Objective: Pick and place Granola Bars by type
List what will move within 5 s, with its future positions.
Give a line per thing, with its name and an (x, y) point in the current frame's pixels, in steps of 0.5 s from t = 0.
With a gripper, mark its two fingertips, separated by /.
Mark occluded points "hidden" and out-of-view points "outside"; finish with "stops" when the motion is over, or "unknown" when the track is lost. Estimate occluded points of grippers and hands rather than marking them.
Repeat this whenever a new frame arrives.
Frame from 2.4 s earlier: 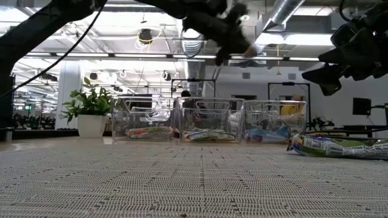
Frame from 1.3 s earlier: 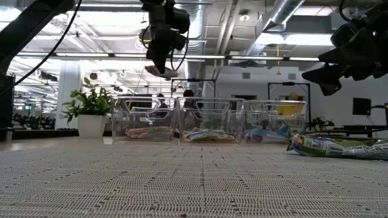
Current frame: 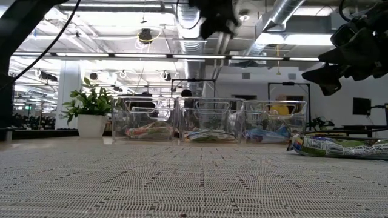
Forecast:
robot's left gripper: (235, 36)/(238, 28) outside outside (179, 76)/(177, 62) (105, 91)/(98, 82) (108, 66)/(102, 59) (102, 59)/(96, 52) (100, 56)/(91, 52) stops
robot's right gripper: (318, 60)/(303, 76) (318, 60)/(303, 76) (318, 60)/(303, 76) (318, 60)/(303, 76) (318, 60)/(303, 76) (318, 60)/(303, 76) (318, 60)/(303, 76) (318, 60)/(303, 76) (318, 60)/(303, 76) (319, 54)/(304, 73) (315, 10)/(309, 42)

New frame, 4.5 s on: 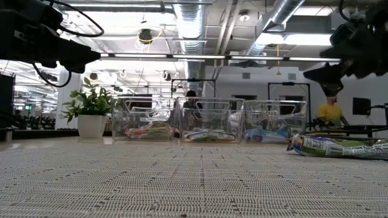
green granola bar: (341, 147) (341, 147) (341, 147) (333, 138) (323, 126) (273, 65) (231, 12) (233, 24) (249, 54) (261, 85) (268, 116)
robot's right gripper: (319, 54)/(304, 73) (315, 10)/(309, 42) (333, 83)/(315, 98) (347, 150)/(326, 147) (336, 150)/(326, 148) (259, 65)/(258, 67) outside (222, 31)/(223, 32) (251, 68)/(252, 69) (260, 88)/(261, 88) (259, 98)/(264, 100)

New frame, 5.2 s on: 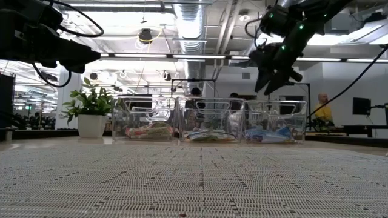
robot's right gripper: (255, 91)/(263, 94) (234, 33)/(241, 44) outside/(238, 3) outside outside outside outside outside outside outside (216, 23)/(217, 27)

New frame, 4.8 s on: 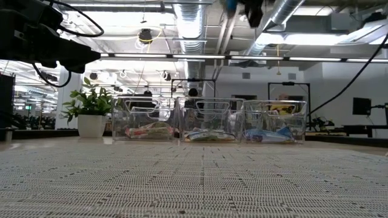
blue granola bar: (230, 6) (227, 45) (218, 64) (212, 90) (208, 128) stops
robot's right gripper: outside (225, 48)/(227, 50) (215, 65)/(218, 67) (212, 93)/(214, 93) (211, 92)/(218, 94) (197, 32)/(201, 43) outside outside outside outside/(373, 100) outside

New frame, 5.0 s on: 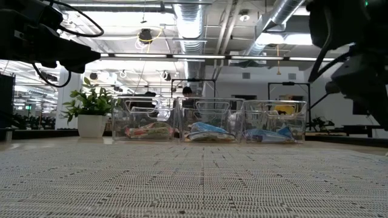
white, blue and yellow granola bar: hidden hidden (377, 134) (342, 105) (283, 57) (224, 10) (207, 58) (207, 67) (207, 94) (207, 117) (204, 127)
robot's right gripper: outside outside outside (341, 61)/(337, 65) outside outside (201, 47)/(202, 49) (202, 56)/(203, 58) (213, 82)/(215, 84) (209, 79)/(217, 86) (207, 57)/(211, 73)

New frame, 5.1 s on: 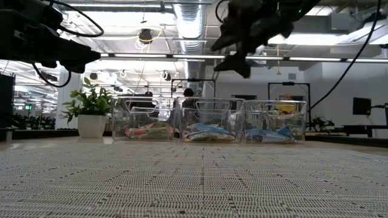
red multicoloured granola bar: hidden hidden hidden hidden hidden hidden hidden (342, 47) hidden (187, 12) (146, 59)
robot's right gripper: (212, 49)/(214, 68) (348, 8)/(335, 49) outside outside outside outside outside (341, 43)/(341, 54) outside outside/(178, 4) (143, 48)/(144, 51)

